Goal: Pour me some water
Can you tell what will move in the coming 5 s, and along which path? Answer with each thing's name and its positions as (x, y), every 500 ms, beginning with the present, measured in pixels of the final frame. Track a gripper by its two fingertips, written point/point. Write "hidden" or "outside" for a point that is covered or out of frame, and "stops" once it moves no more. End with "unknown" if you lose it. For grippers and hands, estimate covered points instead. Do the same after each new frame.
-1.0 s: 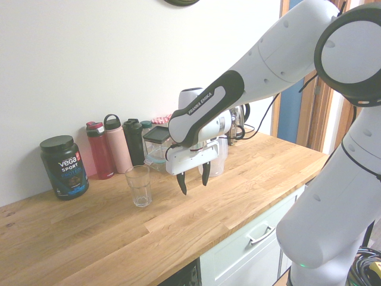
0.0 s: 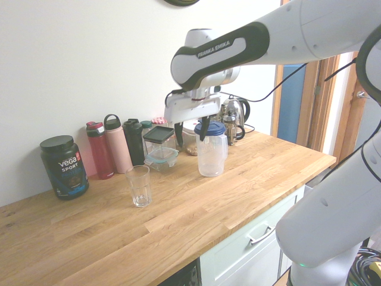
clear pitcher with blue lid: (211, 148) (211, 148) (211, 148) (211, 148) (210, 148) (209, 148) (207, 134) (189, 136) (165, 154) (169, 154) (169, 160)
robot gripper: (181, 147)/(202, 141) (193, 149)/(213, 143) (206, 151)/(225, 145) (212, 151)/(228, 145) (214, 150)/(224, 145) (216, 148)/(220, 146) (217, 133)/(221, 131) (202, 130)/(205, 128) (177, 142)/(179, 139) (178, 139)/(180, 137) (176, 145)/(179, 143)

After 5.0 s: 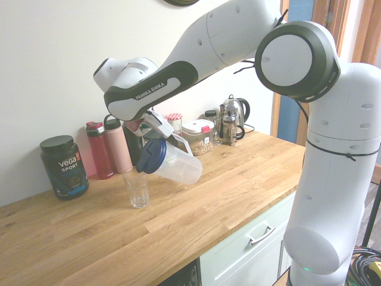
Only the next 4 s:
clear pitcher with blue lid: (169, 160) (170, 157) (181, 155) (193, 152) (204, 149) (209, 142) (214, 138) (221, 143) (226, 146)
robot gripper: (176, 145)/(179, 143) (176, 143)/(179, 141) (190, 142)/(193, 140) (205, 141)/(207, 139) (217, 140)/(220, 139) (219, 139)/(222, 137) (221, 139)/(225, 137) (228, 145)/(232, 142) (232, 148)/(236, 145)

